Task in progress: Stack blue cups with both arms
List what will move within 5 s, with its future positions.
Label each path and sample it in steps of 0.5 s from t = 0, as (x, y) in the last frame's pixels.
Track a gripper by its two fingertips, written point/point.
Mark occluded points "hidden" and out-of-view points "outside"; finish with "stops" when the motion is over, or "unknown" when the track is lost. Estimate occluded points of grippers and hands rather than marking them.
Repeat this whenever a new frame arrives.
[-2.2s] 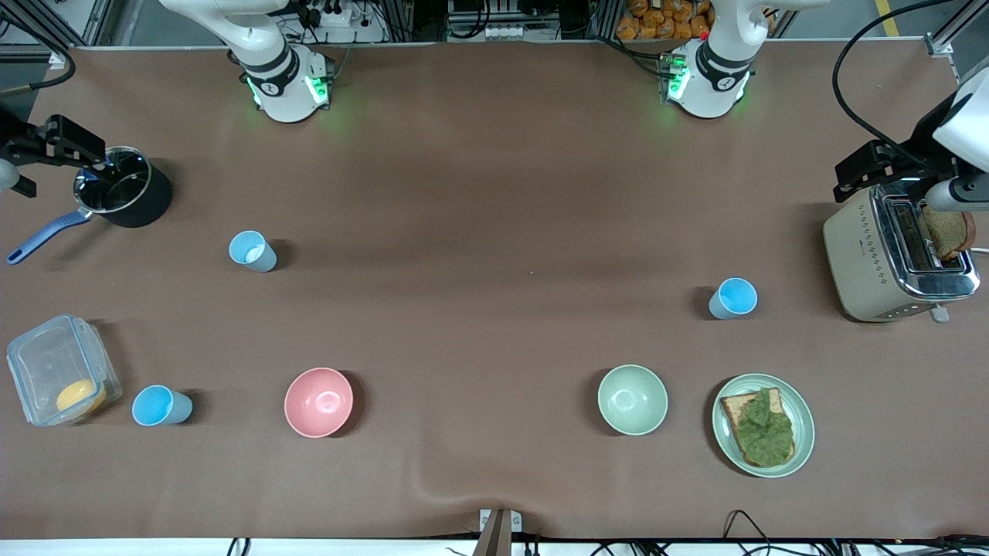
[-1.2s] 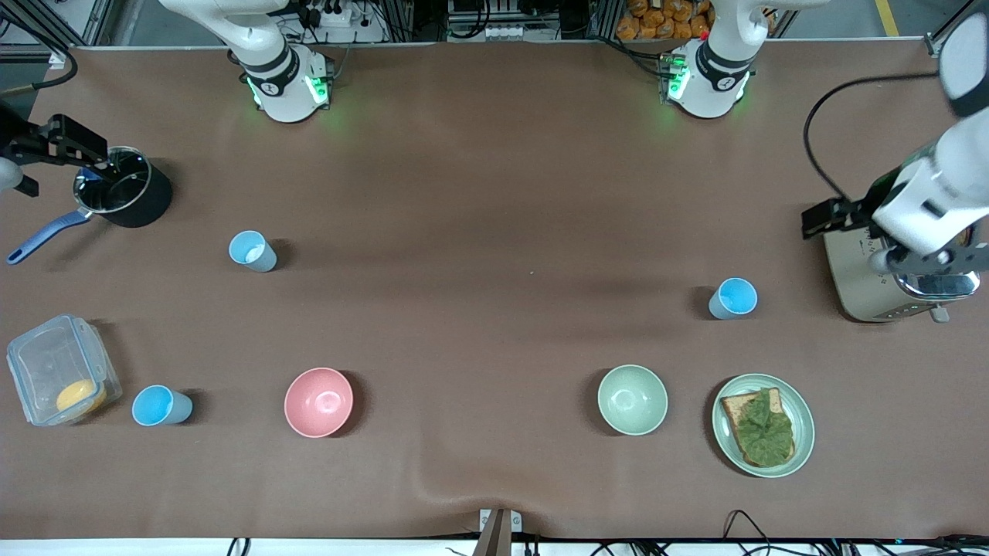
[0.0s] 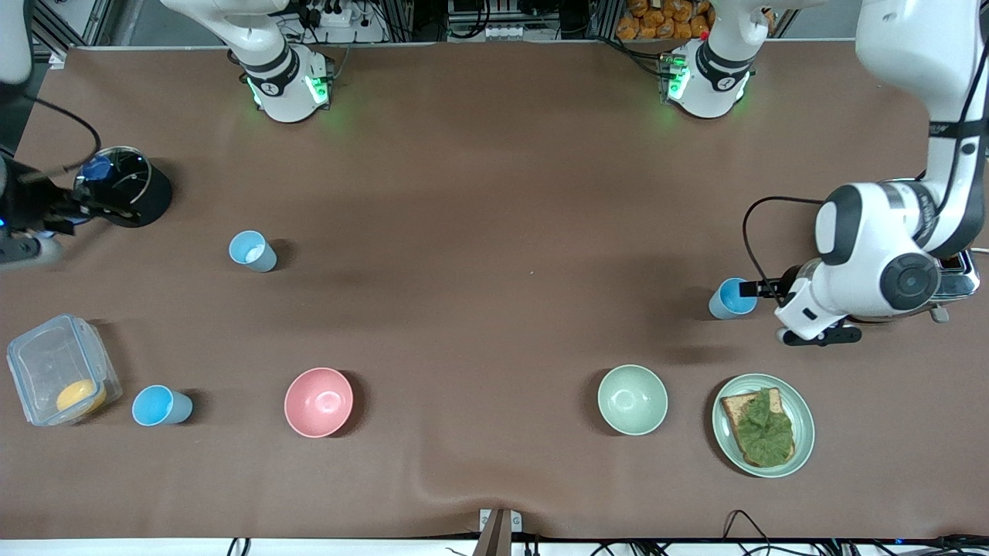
pale blue cup: (252, 250) (252, 250) (252, 250) (252, 250) (252, 250) (252, 250) (255, 252) (272, 257) (377, 255) (466, 254) (488, 257)
bright blue cup: (732, 298) (732, 298) (732, 298) (733, 299) (735, 304) (737, 307) (737, 307) (736, 305) (719, 303) (690, 300) (658, 295)
robot's left gripper: (745, 290)/(790, 287) (740, 296)/(783, 292) (739, 299)/(779, 295) (748, 300)/(756, 299) (750, 303)/(752, 302) (753, 306)/(754, 306) (752, 306)/(754, 306) (754, 303)/(755, 303) (740, 303)/(742, 303) (705, 297)/(707, 297) (677, 295)/(679, 294)
robot's right gripper: (78, 230)/(137, 219) (131, 260)/(181, 251) (175, 256)/(219, 249) (187, 252)/(228, 247) (194, 252)/(233, 248) (206, 254)/(241, 250) (228, 253)/(231, 253) (251, 259)/(252, 259) (349, 259)/(351, 259) (459, 250)/(461, 250) (475, 254)/(476, 254)

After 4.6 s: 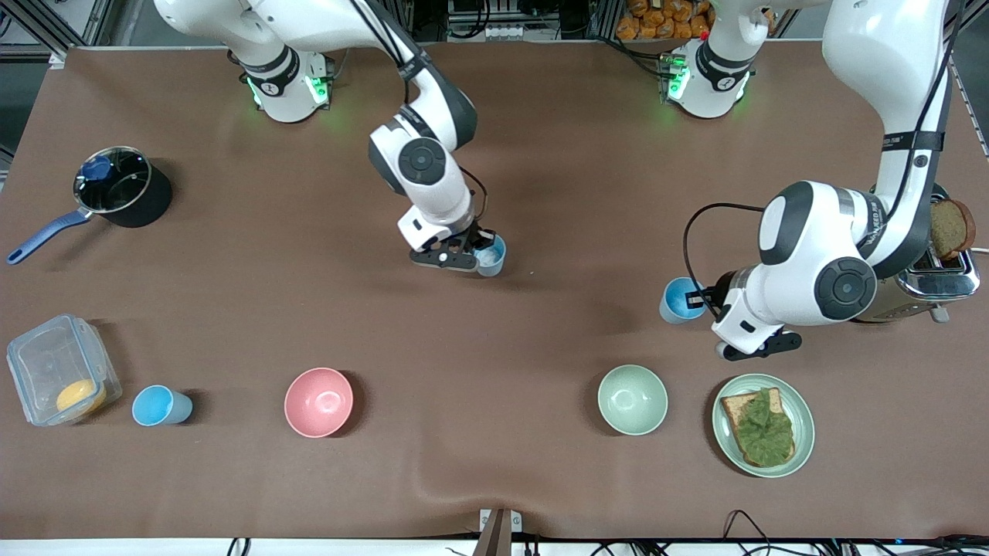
bright blue cup: (682, 300) (649, 293) (618, 285) (571, 267) (512, 252) (484, 247) (480, 248) (483, 251) stops
robot's left gripper: (699, 297)/(701, 296) (667, 291)/(669, 291) (631, 278)/(633, 278) (587, 258)/(588, 257) (528, 242)/(530, 241) (493, 238)/(494, 237) (493, 239)/(494, 238) (492, 237)/(494, 236) (495, 239)/(500, 236) (509, 269)/(542, 248) (607, 275)/(654, 249)
robot's right gripper: (469, 250)/(471, 250) (473, 255)/(477, 255) (450, 258)/(484, 266) (395, 265)/(441, 275) (291, 269)/(341, 280) (179, 257)/(232, 257) (97, 230)/(151, 224) (103, 231)/(160, 225) (78, 227)/(140, 222) (65, 220)/(131, 215) (67, 220)/(133, 215)

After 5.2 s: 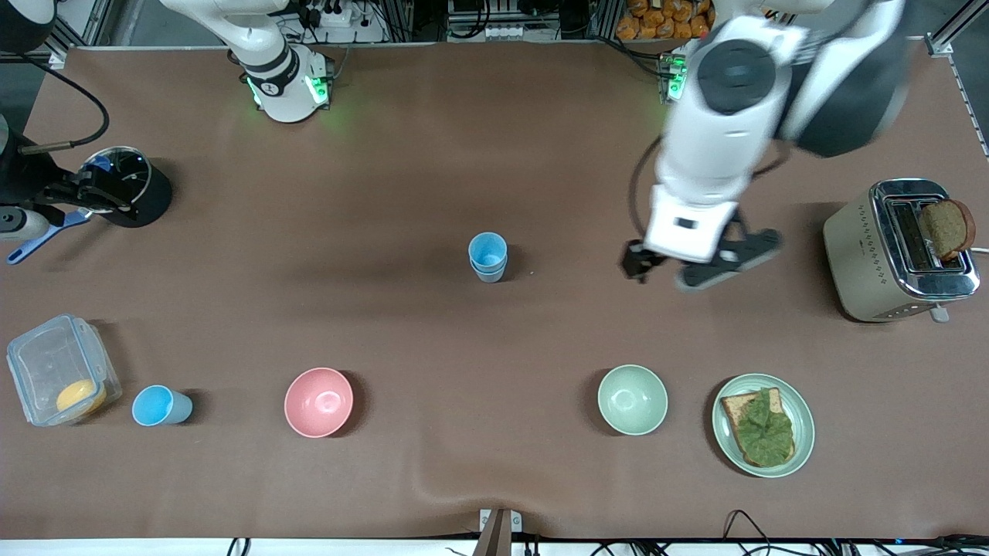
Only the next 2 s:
robot's left gripper: (642, 279)/(695, 255) (767, 270)/(829, 262) (792, 243)/(856, 241) (813, 202)/(878, 200) (822, 197)/(886, 194)

